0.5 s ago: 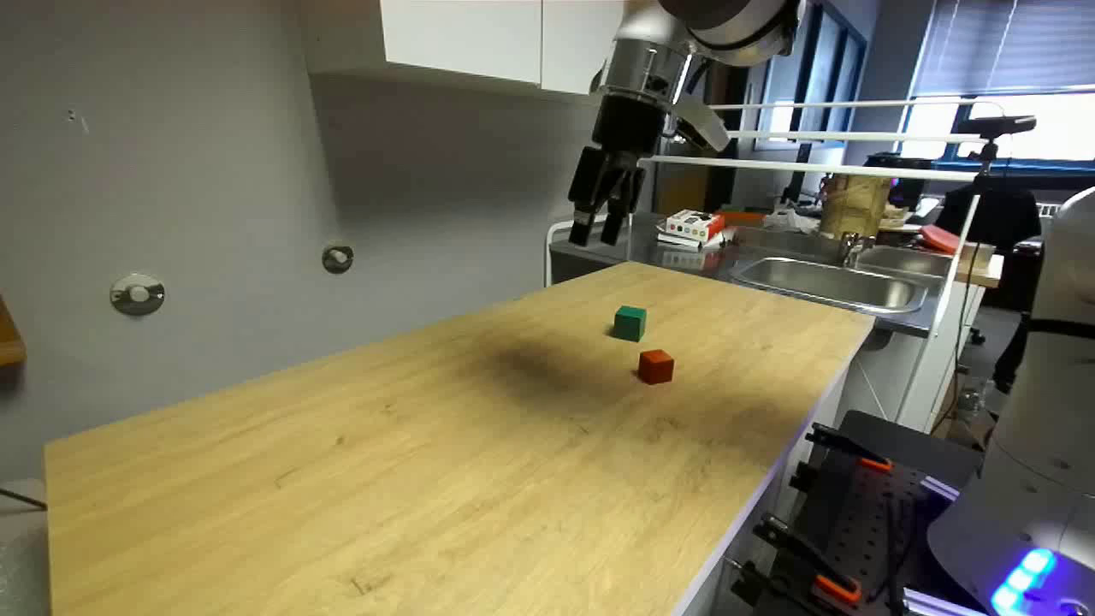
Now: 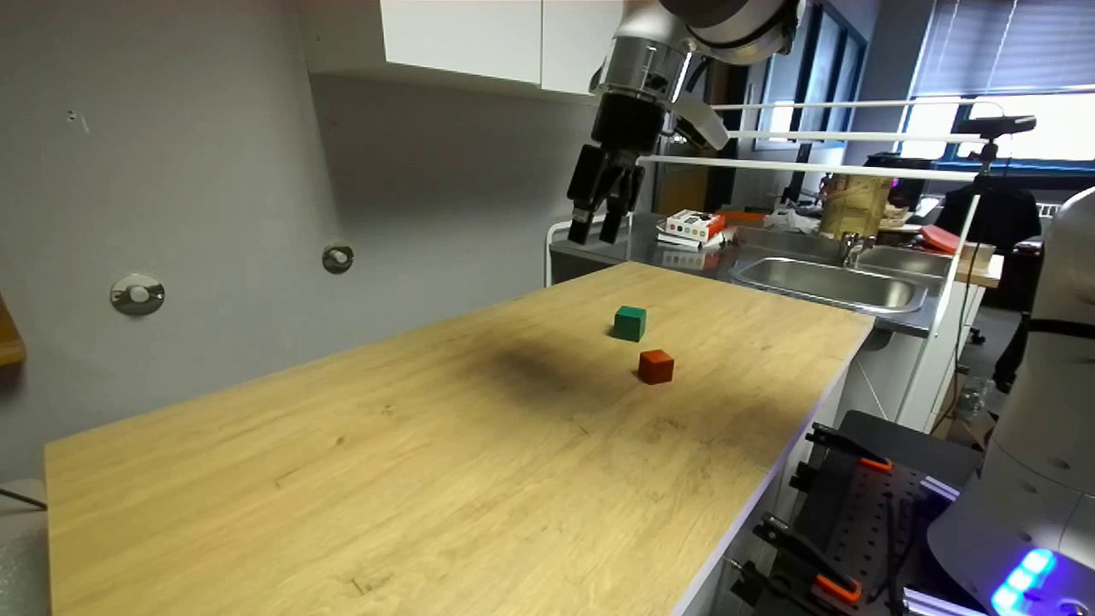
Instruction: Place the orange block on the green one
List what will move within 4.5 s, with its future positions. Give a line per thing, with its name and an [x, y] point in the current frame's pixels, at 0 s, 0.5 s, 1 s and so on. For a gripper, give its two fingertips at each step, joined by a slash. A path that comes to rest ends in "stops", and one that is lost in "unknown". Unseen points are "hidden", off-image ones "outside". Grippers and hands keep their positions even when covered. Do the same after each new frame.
orange block: [655, 366] [655, 366] [655, 366] [655, 366] [655, 366] [654, 356] [646, 318] [631, 294] stops
gripper: [605, 239]/[578, 240] [612, 249]/[583, 249] [642, 298]/[605, 292] [667, 343]/[621, 336] [681, 369]/[636, 364] [672, 368]/[648, 366] [662, 325]/[639, 323] [646, 299]/[624, 297] [646, 307]/[625, 306] [650, 309]/[629, 308]

